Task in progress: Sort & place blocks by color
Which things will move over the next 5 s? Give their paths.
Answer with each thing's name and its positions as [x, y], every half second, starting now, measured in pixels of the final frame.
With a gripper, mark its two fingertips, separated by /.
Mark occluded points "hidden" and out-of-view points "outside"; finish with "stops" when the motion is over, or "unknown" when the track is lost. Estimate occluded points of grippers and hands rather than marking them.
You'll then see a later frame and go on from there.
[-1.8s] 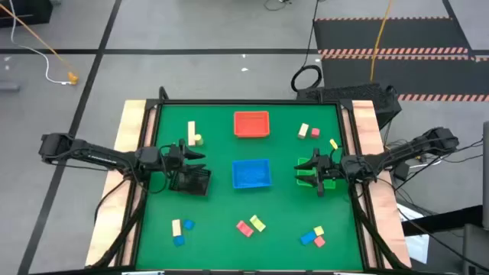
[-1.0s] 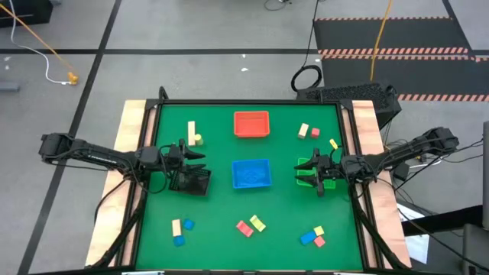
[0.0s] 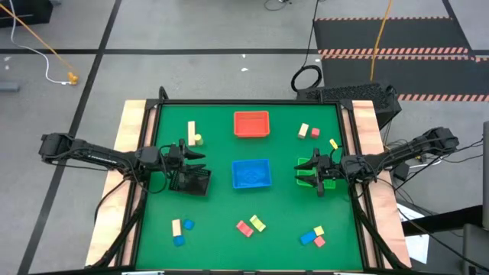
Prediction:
robot's right gripper: [295, 177]/[295, 170] [295, 177]/[295, 170] [295, 177]/[295, 170] [296, 175]/[295, 168] [296, 175]/[295, 167] [296, 174]/[295, 167] [296, 175]/[295, 167] [296, 158]/[297, 151] [296, 139]/[300, 133] [313, 126]/[319, 123] [315, 136]/[321, 132]

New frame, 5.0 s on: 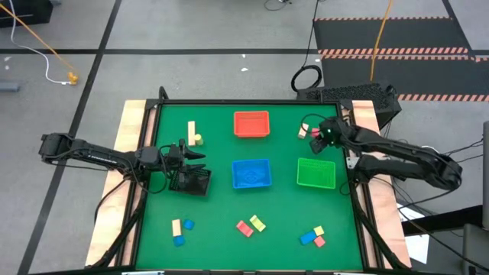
red cube: [315, 133] hidden hidden hidden hidden [305, 134] [309, 161] [313, 181] stops
robot's right gripper: [315, 136]/[321, 132] [309, 130]/[319, 128] [310, 129]/[321, 129] [310, 130]/[318, 129] [311, 130]/[316, 129] [303, 132]/[306, 130] [297, 168]/[298, 166] [311, 186]/[312, 183] [311, 187]/[312, 181] [307, 175]/[310, 166] [297, 167]/[299, 156]

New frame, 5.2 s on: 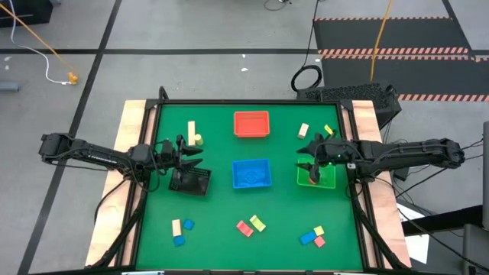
yellow cylinder: [199, 140] [199, 140] [199, 140] [199, 140] [199, 140] [198, 139] [198, 138] [201, 136] [210, 133] [220, 128] [229, 123]
robot's left gripper: [203, 152]/[203, 160] [202, 148]/[201, 156] [205, 134]/[208, 142] [195, 129]/[201, 133] [196, 136]/[202, 140] [198, 133]/[204, 138] [193, 133]/[200, 138] [194, 135]/[201, 140] [200, 134]/[205, 137] [221, 124]/[224, 127] [229, 121]/[233, 125]
robot's right gripper: [294, 163]/[296, 152] [291, 159]/[293, 148] [290, 152]/[294, 141] [292, 144]/[297, 134] [291, 140]/[296, 130] stops

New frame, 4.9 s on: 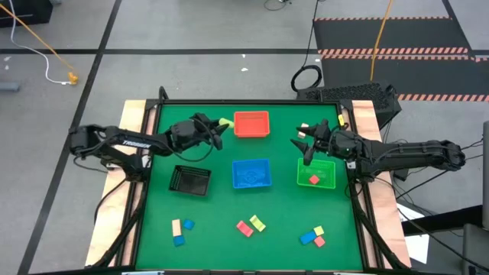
yellow cylinder: [227, 123] [238, 121] [241, 120] [250, 126] [254, 128] stops
long wooden block: hidden [192, 133] [192, 133] [192, 133] [192, 133] [194, 133] [196, 134] [198, 134] [199, 132] [204, 130] [220, 134]
robot's left gripper: [225, 121]/[229, 125] [238, 118]/[242, 122] [238, 118]/[244, 124] [233, 117]/[241, 124] [193, 126]/[204, 130] [182, 132]/[193, 134] [187, 132]/[199, 133] [193, 131]/[204, 132] [192, 134]/[203, 134] [198, 134]/[203, 136] [226, 130]/[230, 134]
robot's right gripper: [290, 139]/[296, 129] [290, 138]/[296, 128] [290, 138]/[296, 129] [290, 139]/[296, 128] [290, 139]/[296, 129] [291, 140]/[296, 130] [291, 140]/[296, 131] [291, 140]/[296, 130] [291, 140]/[296, 130] [291, 140]/[296, 131] [282, 143]/[287, 137]

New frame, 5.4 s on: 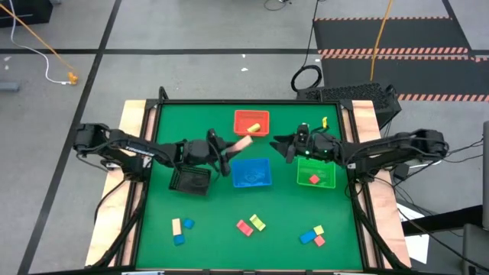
long wooden block: [239, 145] [239, 150] [239, 152] [240, 152] [246, 153] [249, 165] [252, 177] [253, 182] stops
robot's left gripper: [238, 145]/[240, 151] [238, 150]/[240, 156] [237, 151]/[239, 157] [237, 149]/[238, 156] [237, 147]/[240, 160] [238, 145]/[241, 158] [237, 145]/[241, 157] [235, 164]/[238, 176] [222, 207]/[221, 219] [196, 219]/[192, 232] [190, 212]/[185, 224]
robot's right gripper: [269, 142]/[272, 138] [254, 147]/[256, 145] [243, 151]/[247, 148] [244, 151]/[244, 150] [252, 152]/[252, 152] [256, 171]/[257, 170] [255, 174]/[257, 167] [258, 161]/[261, 151] [263, 161]/[267, 153] [265, 159]/[269, 152] [265, 157]/[269, 150]

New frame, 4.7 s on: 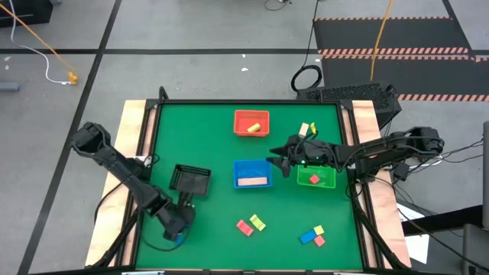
blue cube: hidden hidden [202, 226] [209, 192] hidden hidden hidden [193, 182] [193, 182] [193, 182] hidden
robot's left gripper: [194, 214]/[189, 226] [191, 212]/[187, 223] [206, 223]/[204, 230] [219, 185]/[220, 192] [195, 171]/[199, 175] [190, 175]/[196, 181] [191, 176]/[198, 182] [192, 171]/[198, 177] [192, 167]/[197, 173] [204, 162]/[208, 171] [227, 159]/[230, 171]
robot's right gripper: [266, 158]/[269, 151] [265, 157]/[269, 150] [265, 157]/[269, 150] [269, 148]/[272, 142] [279, 139]/[285, 133] [288, 136]/[296, 131] [303, 124]/[312, 123] [299, 126]/[309, 126] [300, 131]/[307, 130] [295, 130]/[299, 128] [269, 149]/[270, 145]

